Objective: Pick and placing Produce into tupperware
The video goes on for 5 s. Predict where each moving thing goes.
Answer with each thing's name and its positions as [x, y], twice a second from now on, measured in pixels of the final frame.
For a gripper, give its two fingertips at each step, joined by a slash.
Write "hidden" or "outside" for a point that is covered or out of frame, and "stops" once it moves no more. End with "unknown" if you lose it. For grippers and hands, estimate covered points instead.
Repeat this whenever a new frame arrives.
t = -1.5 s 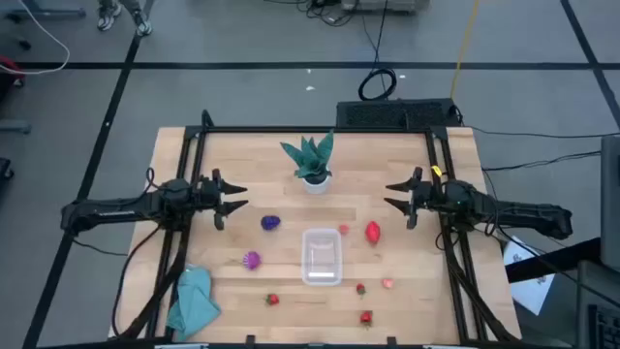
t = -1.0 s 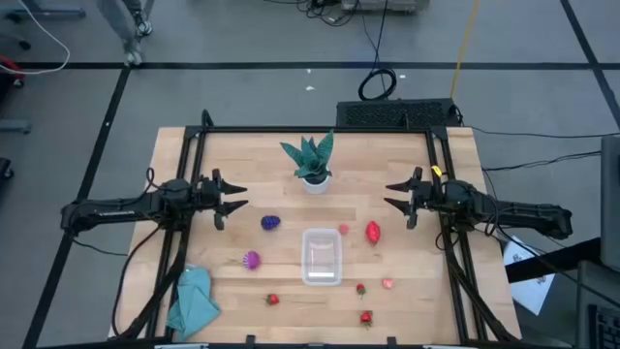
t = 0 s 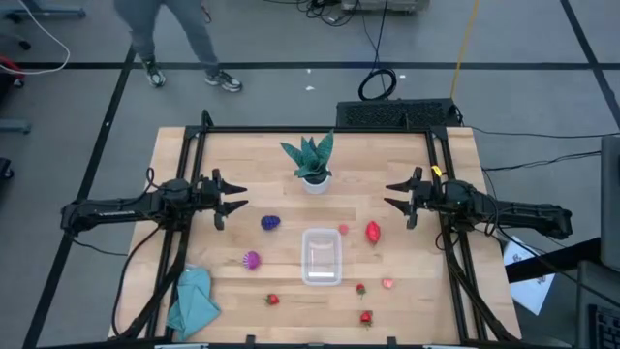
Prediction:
robot's left gripper: [248, 191]/[249, 202] [248, 191]/[249, 202] [248, 190]/[249, 201] [248, 189]/[248, 199] [247, 187]/[248, 198] [219, 163]/[221, 175] [205, 154]/[210, 165] stops
robot's right gripper: [383, 200]/[385, 190] [383, 200]/[385, 190] [383, 199]/[385, 189] [386, 193]/[386, 185] [390, 188]/[391, 179] [422, 162]/[425, 148] [394, 163]/[396, 150] [393, 188]/[397, 178] [391, 196]/[395, 186] [386, 208]/[391, 197] [381, 209]/[390, 198]

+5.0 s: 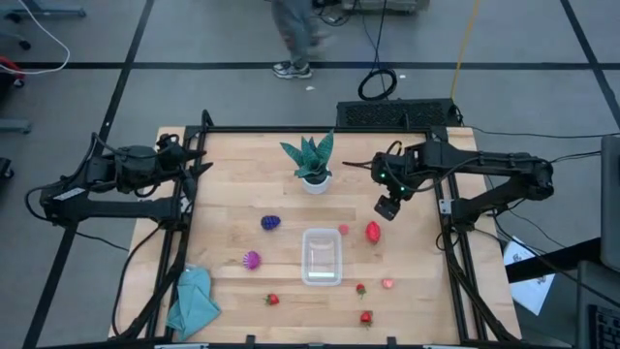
robot's right gripper: [381, 209]/[390, 198] [379, 209]/[392, 204] [373, 217]/[388, 213] [372, 221]/[386, 215] [376, 232]/[389, 227] [366, 237]/[379, 232] [366, 234]/[378, 229] [369, 228]/[381, 224] [373, 232]/[378, 220] [368, 225]/[367, 211] [371, 234]/[368, 219]

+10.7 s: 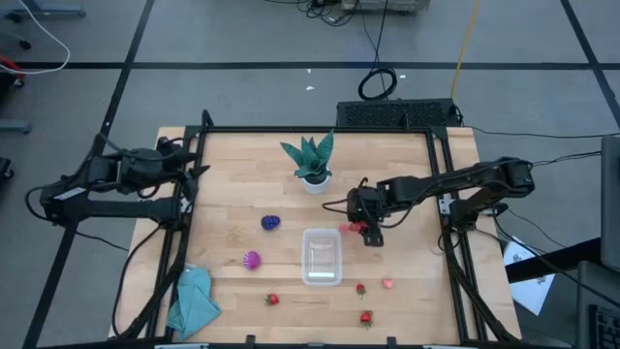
large red toy fruit: [359, 225] [342, 243] [325, 252] hidden hidden hidden [319, 253] stops
robot's right gripper: [358, 233]/[356, 219] [340, 254]/[338, 238] [323, 261]/[319, 244] [317, 249]/[314, 232] [319, 265]/[317, 249] stops

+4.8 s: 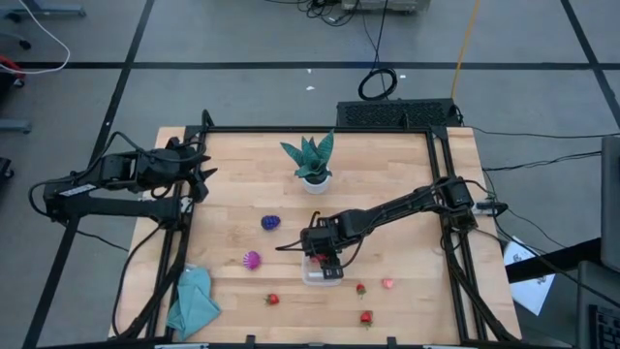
robot's right gripper: [322, 263]/[320, 248] [322, 263]/[320, 248] [322, 263]/[320, 249] [323, 263]/[322, 249] [324, 263]/[323, 247] [322, 264]/[321, 244] [334, 258]/[333, 237] [354, 234]/[354, 212] [355, 237]/[347, 217] [354, 230]/[345, 212] [351, 234]/[342, 216]

